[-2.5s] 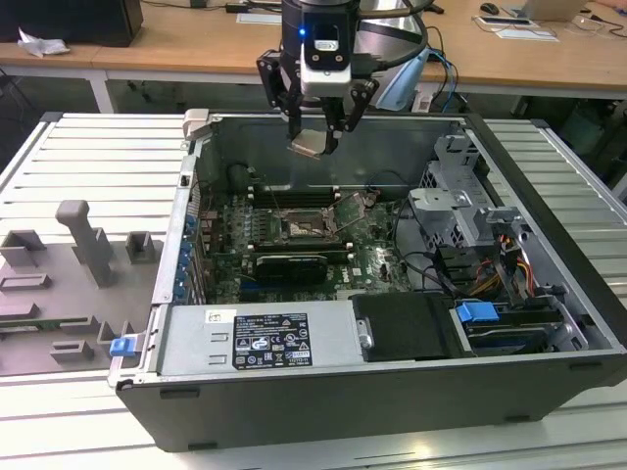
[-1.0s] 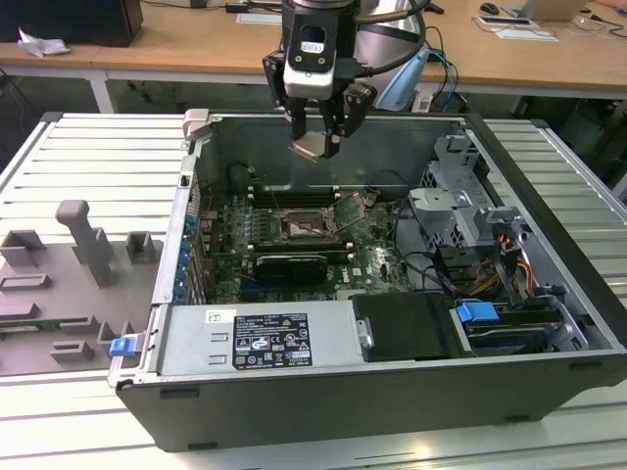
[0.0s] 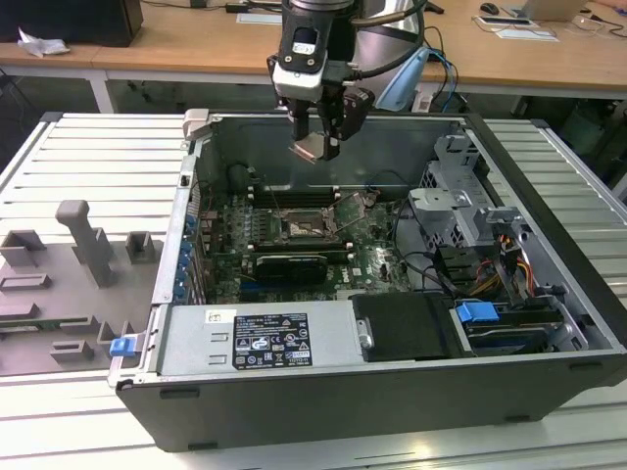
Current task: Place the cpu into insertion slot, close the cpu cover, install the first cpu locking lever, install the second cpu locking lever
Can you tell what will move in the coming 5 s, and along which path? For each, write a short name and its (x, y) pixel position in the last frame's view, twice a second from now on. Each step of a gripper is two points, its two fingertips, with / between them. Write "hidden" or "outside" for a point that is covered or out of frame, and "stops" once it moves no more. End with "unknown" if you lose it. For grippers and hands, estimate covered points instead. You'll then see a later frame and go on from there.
silver CPU chip: (313, 148) (314, 149) (315, 150) (315, 151) (316, 152) (317, 153) (318, 155) stops
gripper: (328, 161)/(303, 145) (328, 163)/(305, 146) (328, 165)/(307, 147) (327, 167)/(308, 148) (327, 168)/(310, 149) (326, 170)/(312, 150) (325, 171)/(313, 151) (324, 173)/(315, 152) stops

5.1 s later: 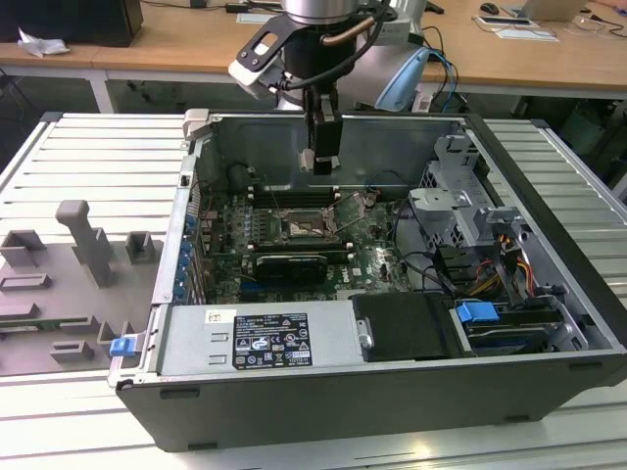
silver CPU chip: (319, 160) (319, 163) (318, 167) (317, 173) (316, 178) (315, 184) (314, 190) (313, 195) (311, 199) stops
gripper: (322, 177)/(317, 155) (321, 181)/(316, 159) (321, 183)/(316, 162) (319, 189)/(315, 167) (318, 193)/(314, 171) (317, 200)/(313, 179) (316, 204)/(312, 183) (315, 210)/(310, 189) (313, 215)/(309, 193) stops

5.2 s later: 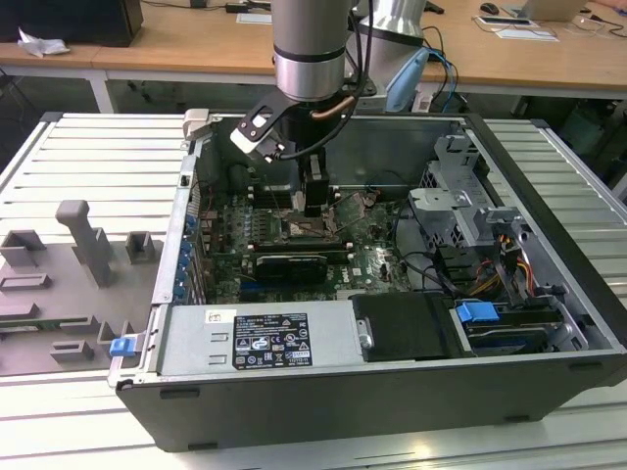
silver CPU chip: (311, 202) (310, 205) (309, 208) (308, 211) (307, 213) (306, 215) (306, 216) stops
gripper: (312, 217)/(309, 196) (312, 219)/(308, 198) (310, 224)/(306, 203) (308, 227)/(304, 206) (307, 229)/(303, 208) (307, 230)/(303, 209) (306, 231)/(303, 211) stops

